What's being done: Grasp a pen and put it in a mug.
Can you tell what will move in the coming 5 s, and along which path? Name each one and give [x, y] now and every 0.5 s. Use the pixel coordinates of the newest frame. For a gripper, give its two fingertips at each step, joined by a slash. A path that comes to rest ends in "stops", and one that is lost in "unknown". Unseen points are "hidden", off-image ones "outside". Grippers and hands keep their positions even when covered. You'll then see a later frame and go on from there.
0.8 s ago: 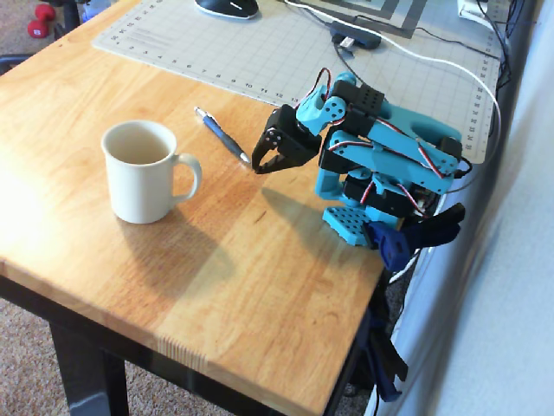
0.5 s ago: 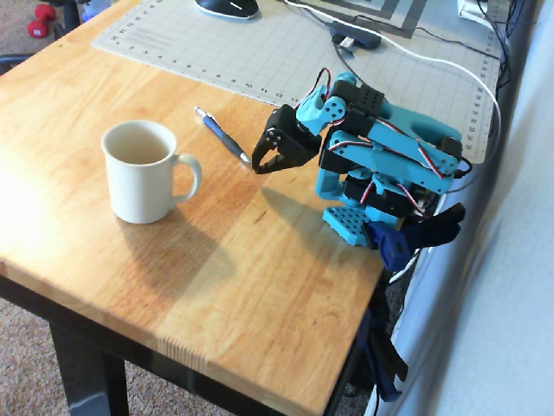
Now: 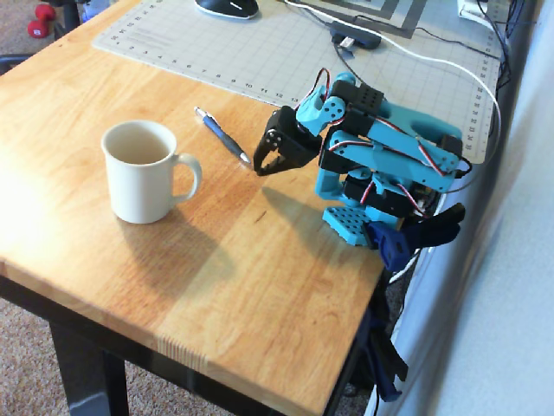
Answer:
blue and black pen: [222, 136] [222, 136] [222, 136] [222, 136] [222, 135] [222, 135] [222, 133] [212, 117] [172, 68] [146, 41] [122, 97]
gripper: [256, 174]/[256, 174] [257, 156]/[244, 150] [233, 120]/[221, 124] [215, 120]/[204, 126] [221, 127]/[210, 133] [221, 127]/[210, 133] [221, 126]/[215, 130] [204, 113]/[201, 115] [162, 47]/[159, 49] [136, 17]/[134, 21] [113, 96]/[112, 100]

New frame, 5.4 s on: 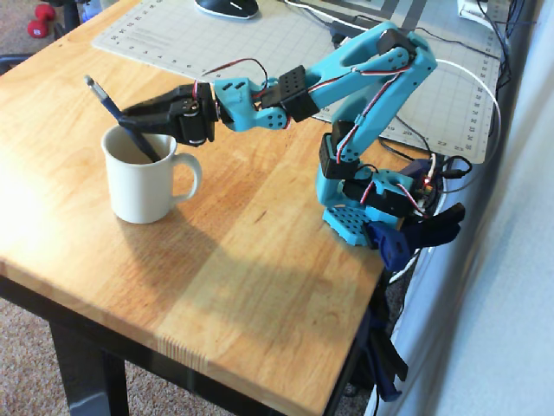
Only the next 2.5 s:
blue and black pen: [128, 126] [128, 163] [129, 160] stops
gripper: [119, 115]/[118, 119] [119, 98]/[116, 110] [149, 86]/[148, 85] [208, 116]/[208, 116] [243, 151]/[242, 151] [246, 160]/[246, 160]

